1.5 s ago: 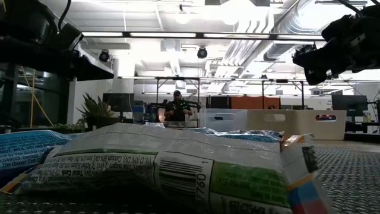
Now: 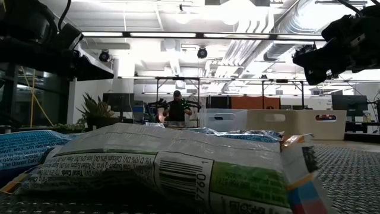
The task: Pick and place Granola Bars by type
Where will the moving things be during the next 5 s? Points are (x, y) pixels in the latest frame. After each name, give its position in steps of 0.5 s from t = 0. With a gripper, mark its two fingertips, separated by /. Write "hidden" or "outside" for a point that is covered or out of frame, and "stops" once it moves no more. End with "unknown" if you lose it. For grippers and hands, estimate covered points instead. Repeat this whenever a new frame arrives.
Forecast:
robot's right gripper: (294, 60)/(294, 60) (294, 60)/(294, 60) (294, 58)/(294, 58) (293, 39)/(293, 39) (295, 25)/(295, 25) outside outside (312, 53)/(284, 61) (281, 114)/(257, 112) (272, 105)/(246, 104) (275, 120)/(249, 119)

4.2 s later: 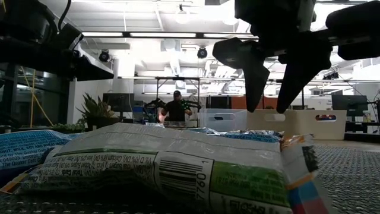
granola bar in blue and silver wrapper: (254, 136) (254, 136) (254, 136) (256, 136) (258, 136) (262, 136) (264, 134) (225, 62) (196, 8) hidden (184, 23)
robot's right gripper: (278, 111)/(253, 110) (269, 103)/(244, 103) (271, 129)/(247, 126) (279, 151)/(254, 145) (283, 154)/(259, 150) (288, 156)/(272, 154) (288, 154)/(278, 153) (257, 78)/(249, 83) outside outside (165, 27)/(167, 28)

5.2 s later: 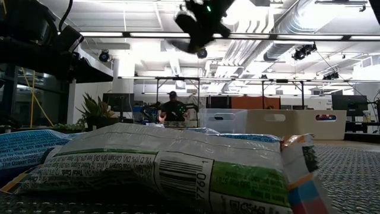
granola bar in blue and silver wrapper: (185, 46) (218, 90) (226, 114) (224, 121) (222, 128) stops
robot's right gripper: (191, 55)/(193, 55) (217, 96)/(220, 96) (220, 120)/(222, 120) (215, 118)/(220, 120) (213, 113)/(219, 116) (206, 72)/(210, 76) (207, 46)/(204, 52) (231, 47)/(221, 52) (271, 112)/(248, 112) (261, 134)/(234, 131) (261, 132)/(229, 128)

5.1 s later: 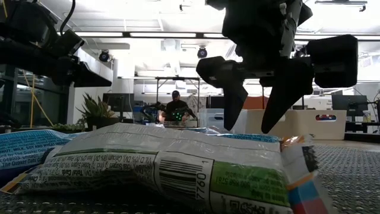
granola bar in blue and silver wrapper: (213, 134) (216, 135) (229, 137) (220, 95) (211, 54) (202, 12) (216, 59) (218, 94) (221, 110) (221, 118) (221, 130)
granola bar in white and green wrapper: (172, 169) (172, 169) (163, 166) stops
robot's right gripper: (261, 133)/(229, 129) (255, 157)/(226, 150) (241, 155)/(226, 151) (234, 134)/(225, 131) (187, 23)/(187, 23) (199, 18)/(202, 19) (218, 63)/(221, 65) (209, 98)/(213, 100) (213, 111)/(217, 112) (213, 112)/(218, 114) (194, 99)/(202, 105)

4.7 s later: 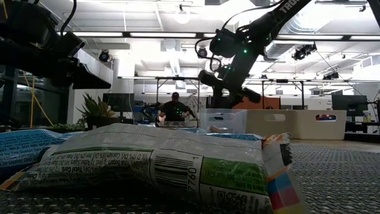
robot's right gripper: (211, 111)/(219, 114) (180, 83)/(185, 90) (173, 33)/(169, 44) (188, 64)/(176, 65) (214, 84)/(196, 81) (187, 91)/(168, 91) (194, 128)/(175, 123) (186, 124)/(166, 120) (190, 132)/(168, 127) (193, 149)/(172, 144) (196, 153)/(178, 150)

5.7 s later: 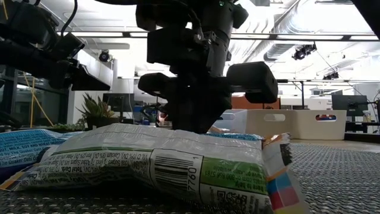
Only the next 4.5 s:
granola bar in blue and silver wrapper: (184, 136) (180, 91) (178, 64) hidden hidden (198, 20) (207, 68) (214, 97) (219, 104) (220, 118)
robot's right gripper: (194, 154)/(187, 153) (187, 115)/(182, 115) (154, 10)/(153, 13) outside outside (192, 17)/(194, 19) (205, 72)/(207, 73) (209, 102)/(212, 103) (215, 106)/(218, 107) (213, 106)/(218, 107)

